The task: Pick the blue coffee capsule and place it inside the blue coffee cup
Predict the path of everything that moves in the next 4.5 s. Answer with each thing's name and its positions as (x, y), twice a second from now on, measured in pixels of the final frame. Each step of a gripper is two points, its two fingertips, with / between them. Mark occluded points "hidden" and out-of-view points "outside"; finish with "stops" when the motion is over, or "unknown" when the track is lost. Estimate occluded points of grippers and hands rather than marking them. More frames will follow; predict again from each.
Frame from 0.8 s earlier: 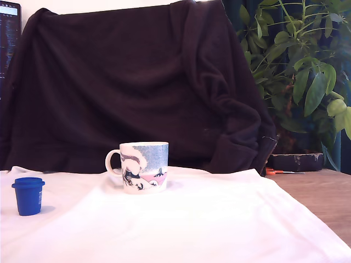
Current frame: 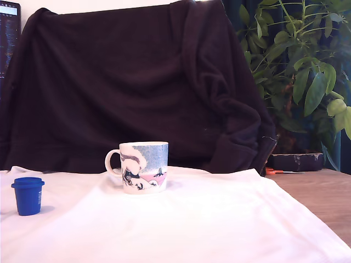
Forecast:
blue coffee capsule: (29, 196) (29, 196) (29, 196) (29, 196) (29, 196) (56, 153) (103, 114) hidden hidden hidden
gripper: outside outside outside/(37, 142) (4, 194)/(44, 192) (31, 200)/(55, 199) (61, 158)/(74, 156) (109, 103)/(120, 100) (142, 113)/(153, 110) (141, 120)/(162, 114) (116, 87)/(129, 83)

